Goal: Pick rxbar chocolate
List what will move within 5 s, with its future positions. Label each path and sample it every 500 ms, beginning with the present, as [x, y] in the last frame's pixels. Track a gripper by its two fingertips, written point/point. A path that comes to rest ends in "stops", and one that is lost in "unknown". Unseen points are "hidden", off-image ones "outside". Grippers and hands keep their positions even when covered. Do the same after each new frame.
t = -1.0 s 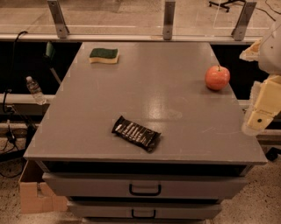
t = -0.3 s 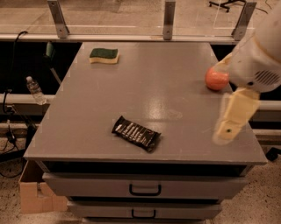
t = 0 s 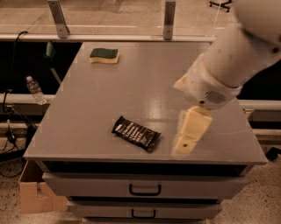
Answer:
black rxbar chocolate bar: [136, 133] [136, 133] [136, 133] [136, 133] [137, 132] [136, 121] stops
robot gripper: [179, 155]/[175, 86] [141, 161]/[143, 94] [119, 161]/[127, 100] [118, 153]/[128, 105] [120, 137]/[124, 115] [114, 122]/[117, 112] [97, 116]/[99, 108] [100, 119]/[102, 110] [108, 123]/[109, 114] [118, 135]/[122, 93] [126, 143]/[134, 82]

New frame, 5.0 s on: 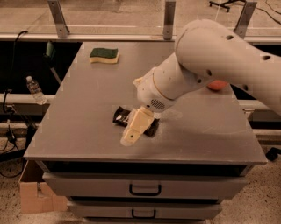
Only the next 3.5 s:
black rxbar chocolate bar: [136, 121] [136, 121] [136, 121] [136, 122] [135, 123] [116, 103] [109, 79] [108, 61]
robot gripper: [126, 143]/[134, 82] [129, 143]/[138, 91] [128, 137]/[134, 105] [127, 133]/[131, 110] [126, 131]/[130, 113] [108, 110]/[110, 93] [101, 86]/[104, 67] [101, 68]/[105, 48]

